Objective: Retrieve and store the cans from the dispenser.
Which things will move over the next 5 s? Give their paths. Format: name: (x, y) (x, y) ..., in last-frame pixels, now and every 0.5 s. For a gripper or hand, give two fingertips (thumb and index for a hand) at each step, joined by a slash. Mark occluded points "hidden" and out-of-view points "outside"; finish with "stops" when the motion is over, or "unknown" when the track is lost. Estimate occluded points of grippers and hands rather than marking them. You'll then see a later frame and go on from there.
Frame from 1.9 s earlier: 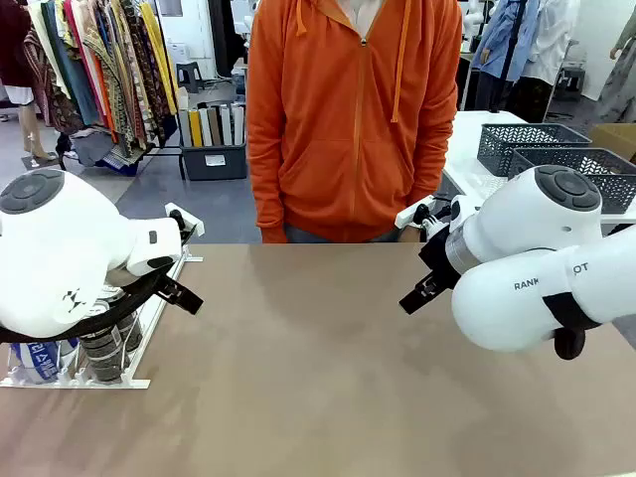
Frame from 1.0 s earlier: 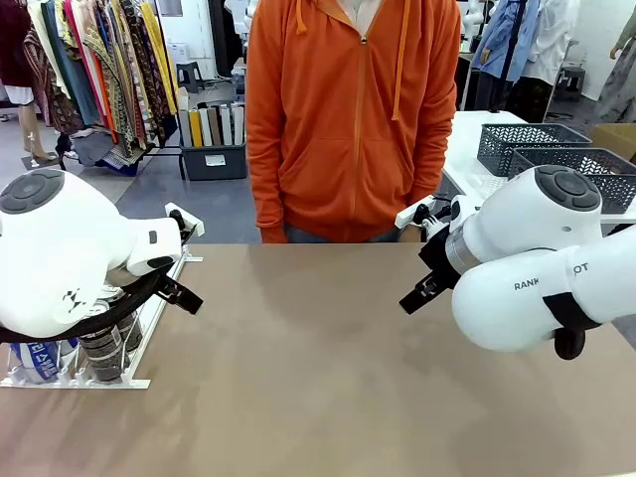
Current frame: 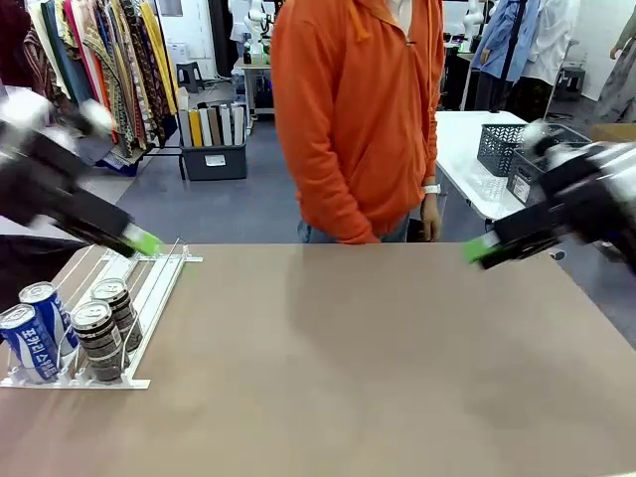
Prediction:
dark grey plastic basket: (574, 181) (574, 181) (580, 195) (590, 220) (553, 254) (515, 289) (493, 310) stops
hand on the left: outside (538, 170)/(554, 184) (534, 176)/(549, 190) (529, 186)/(543, 201) (475, 202)/(481, 213) (421, 218)/(420, 226) (351, 241)/(344, 248) outside outside (315, 249)/(307, 257) (309, 249)/(300, 258)
hand on the right: (427, 237)/(434, 241) (490, 168)/(490, 177) (528, 151)/(530, 157) (551, 169)/(559, 166) (515, 193)/(523, 195) (479, 217)/(487, 224) (430, 232)/(439, 237) (440, 239)/(447, 247) (442, 243)/(448, 252) (435, 242)/(440, 252) (422, 243)/(428, 252)
robot's left gripper: (161, 256)/(143, 256) outside outside outside outside outside (17, 296)/outside (32, 315)/outside (45, 337)/outside (50, 333)/outside (43, 336)/(10, 336)
robot's right gripper: (479, 269)/(462, 259) (624, 231)/outside (627, 247)/outside (634, 248)/outside stops

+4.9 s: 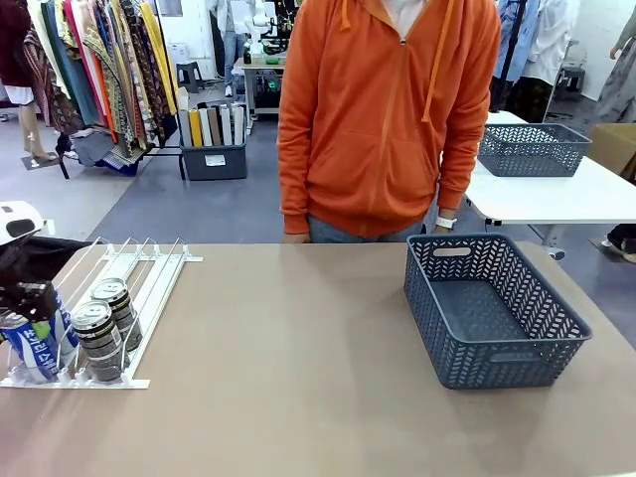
blue Pocari Sweat can: (30, 345) (26, 335) (1, 295) hidden (8, 254) (187, 218) (276, 281) (308, 308) (303, 316) stops
blue Pocari Sweat can: (50, 319) (50, 319) (30, 343) stops
hand on the right: (429, 243)/(434, 252) (395, 242)/(400, 252) (401, 241)/(407, 251) (396, 241)/(402, 251) (398, 241)/(405, 251) stops
robot's left gripper: (43, 336)/(10, 336) (38, 328)/(4, 328) outside outside outside (193, 205)/(161, 205) (326, 285)/(299, 274) (319, 308)/(294, 295) (319, 311)/(295, 298) (327, 303)/(289, 283) (297, 234)/(253, 222)

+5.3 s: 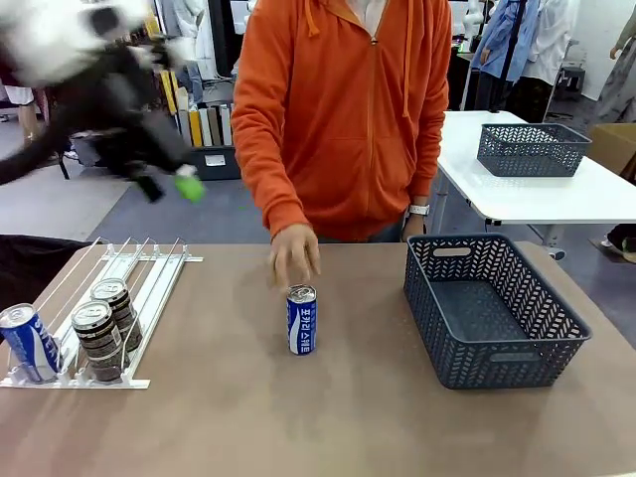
blue Pocari Sweat can: (302, 320) (380, 284) (468, 263) (480, 272) stops
hand on the left: (319, 273)/(307, 281) (396, 257)/(384, 273) (490, 232)/(482, 249) (485, 228)/(478, 243) (411, 226)/(404, 239) (313, 244)/(306, 253) (322, 247)/(314, 256) (326, 247)/(318, 256) (307, 250)/(299, 259) outside outside
hand on the right: (402, 241)/(409, 249) (404, 236)/(411, 245) outside outside outside (435, 240)/(441, 249) (438, 240)/(444, 249) (438, 241)/(444, 250) (434, 244)/(439, 253) (411, 246)/(416, 255) (397, 246)/(403, 256)
robot's left gripper: (184, 195)/(152, 199) outside outside outside outside (1, 260)/outside outside (2, 293)/outside (36, 312)/outside (52, 335)/outside (50, 337)/(3, 340)

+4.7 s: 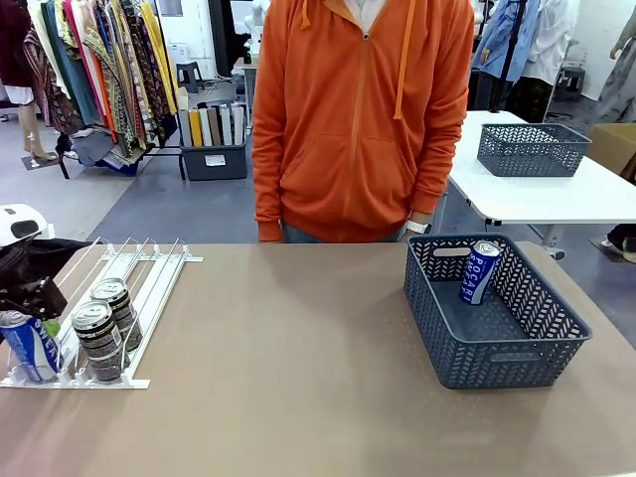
blue Pocari Sweat can: (30, 343) (29, 339) (28, 336) hidden hidden (16, 238) (201, 268) (303, 313) (307, 329) stops
hand on the right: (401, 245)/(407, 255) (393, 246)/(399, 256) (386, 247)/(392, 256) (388, 245)/(394, 255) (396, 243)/(402, 253) (406, 242)/(412, 252) stops
robot's left gripper: (53, 335)/outside (46, 338)/(9, 340) (41, 332)/(7, 333) outside outside outside (220, 238)/(192, 230) (324, 321)/(304, 305) (315, 332)/(298, 313) (315, 330)/(297, 311) (315, 297)/(281, 272)

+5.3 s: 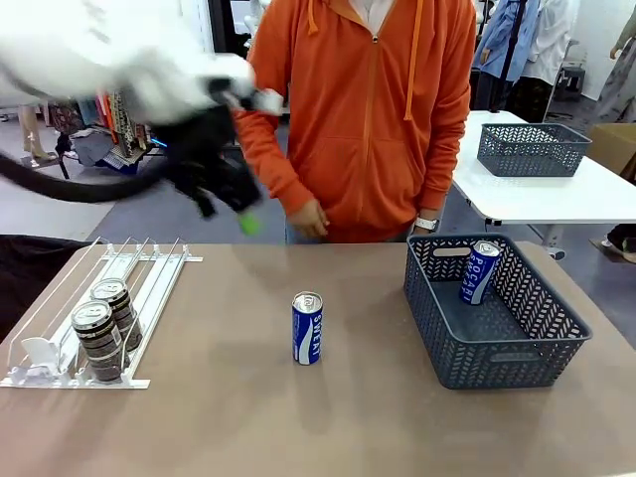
blue Pocari Sweat can: (479, 272) (479, 272) (479, 272) (479, 272) (479, 272) (479, 272) (479, 272) (479, 272) (479, 272) (478, 271) (490, 246)
blue Pocari Sweat can: (307, 328) (318, 325) (355, 307) (447, 255) (449, 278) (449, 278) (449, 278) (449, 278) (449, 278) (449, 277) (469, 253)
dark grey plastic basket: (493, 310) (493, 310) (493, 310) (493, 310) (493, 310) (493, 310) (493, 310) (493, 310) (493, 310) (493, 308) (514, 277)
hand on the left: (328, 224)/(326, 235) (337, 257)/(331, 271) (369, 279)/(358, 295) (466, 225)/(461, 242) (458, 248)/(447, 264) (374, 219)/(367, 228) (319, 245)/(311, 253) (359, 235)/(353, 244) (399, 226)/(395, 235) (414, 241)/(410, 267) (447, 232)/(449, 259)
hand on the right: (407, 243)/(413, 253) (407, 240)/(413, 249) (407, 236)/(414, 245) outside (429, 234)/(434, 245) (434, 237)/(440, 247) (444, 239)/(451, 249) (468, 232)/(478, 243) (491, 225)/(505, 237) (495, 237)/(515, 240) (495, 220)/(518, 219)
robot's left gripper: (241, 226)/(204, 214) (5, 206)/outside outside outside outside (17, 257)/outside (57, 269)/outside (70, 268)/(10, 266) (121, 294)/(68, 292) (119, 315)/(65, 317) (121, 335)/(67, 338)

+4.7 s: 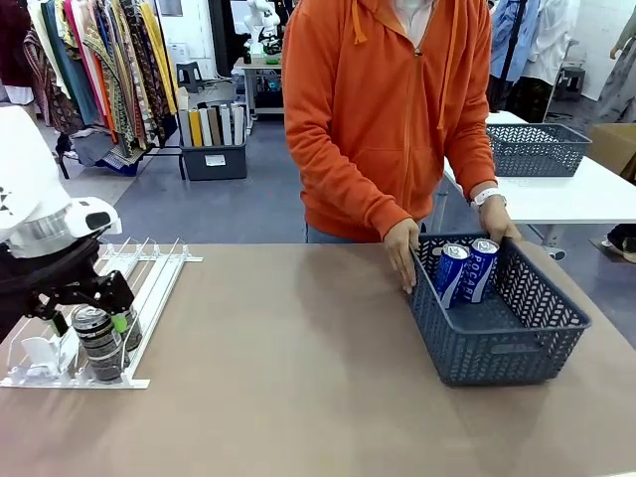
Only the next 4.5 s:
blue Pocari Sweat can: (478, 270) (499, 229) (513, 192) (525, 175) (534, 171) (539, 171) stops
blue Pocari Sweat can: (448, 276) (484, 238) (517, 202) (539, 182) (549, 178) (555, 178) stops
black striped can: (99, 341) (99, 341) (99, 341) (83, 313) (57, 265) (41, 226) (56, 224) (279, 277) (302, 299) (324, 321)
black striped can: (117, 315) (117, 315) (117, 315) (117, 317) (109, 329) (98, 344) stops
dark grey plastic basket: (493, 307) (528, 257) (554, 210) (569, 186) (574, 183) stops
hand on the left: (417, 249)/(413, 284) (466, 221)/(473, 242) (516, 192)/(529, 204) (551, 179)/(564, 187) (494, 203)/(498, 211) outside (313, 247)/(305, 256) outside outside outside
hand on the right: (494, 243)/(518, 242) (496, 205)/(518, 203) (497, 172)/(514, 168) (507, 158)/(518, 154) (481, 187)/(488, 186) (431, 241)/(438, 247) (433, 245)/(440, 254) (435, 243)/(442, 253) (427, 242)/(435, 248) (419, 240)/(427, 243)
robot's left gripper: (120, 328)/(66, 330) (121, 333)/(69, 336) (116, 333)/(80, 335) (105, 317)/(69, 318) (61, 220)/(18, 219) (49, 212)/(5, 213) (64, 214)/(22, 215) (283, 264)/(250, 256) (345, 320)/(317, 304) (344, 330)/(318, 313)

